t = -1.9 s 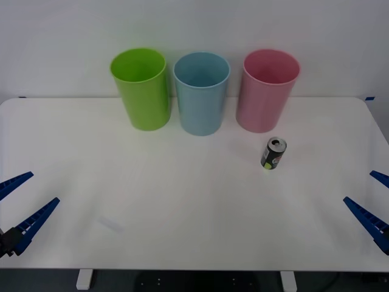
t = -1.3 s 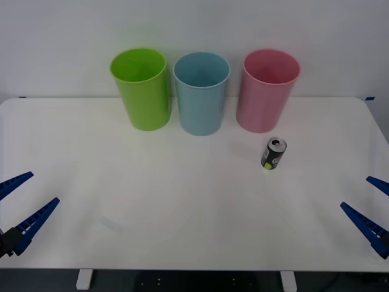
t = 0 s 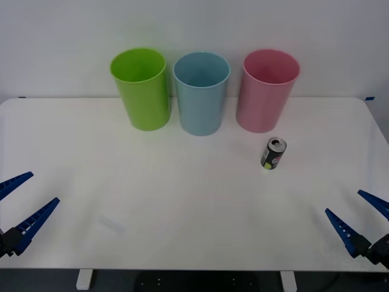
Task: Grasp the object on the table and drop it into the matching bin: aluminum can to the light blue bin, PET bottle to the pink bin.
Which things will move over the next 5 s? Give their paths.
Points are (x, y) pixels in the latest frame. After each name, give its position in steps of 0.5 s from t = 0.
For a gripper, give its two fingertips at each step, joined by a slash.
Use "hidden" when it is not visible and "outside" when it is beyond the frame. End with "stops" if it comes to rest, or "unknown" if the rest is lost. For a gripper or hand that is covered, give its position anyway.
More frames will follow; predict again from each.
black soda can: (274, 153) (274, 153) (274, 153) (274, 153) (274, 153) (274, 153) (274, 153) (274, 152) (275, 152) (277, 145) (281, 133)
robot's right gripper: (328, 210)/(358, 193) (313, 200)/(342, 186) (297, 190)/(326, 178) (285, 181)/(315, 169) (273, 171)/(303, 161) (264, 164)/(293, 154) (256, 156)/(284, 146) (256, 154)/(282, 145) (267, 150)/(271, 148) (271, 143)/(273, 142) (274, 132)/(276, 131)

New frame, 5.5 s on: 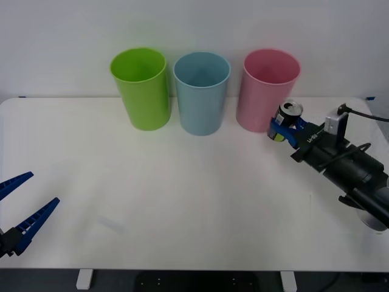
black soda can: (284, 120) (275, 94) (263, 70) (241, 53) (220, 39) (208, 36) hidden hidden hidden hidden hidden
robot's right gripper: (275, 113)/(276, 112) (270, 88)/(271, 87) (249, 61)/(250, 60) (227, 41)/(228, 40) (207, 34)/(208, 33) (199, 33)/(200, 32) (188, 37)/(210, 28) (191, 37)/(221, 27) (211, 48)/(239, 36) (235, 72)/(262, 58) (260, 98)/(286, 79)

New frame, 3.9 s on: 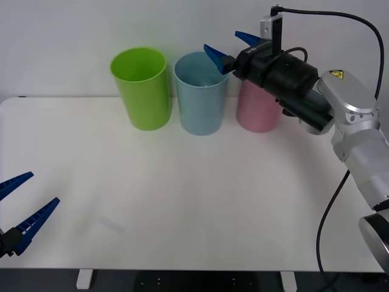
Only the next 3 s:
robot's right gripper: (208, 47)/(237, 35) (232, 69)/(259, 55) (256, 94)/(282, 76) (287, 123)/(312, 101) (314, 147)/(335, 123) (333, 170)/(351, 146) (338, 192)/(355, 165)

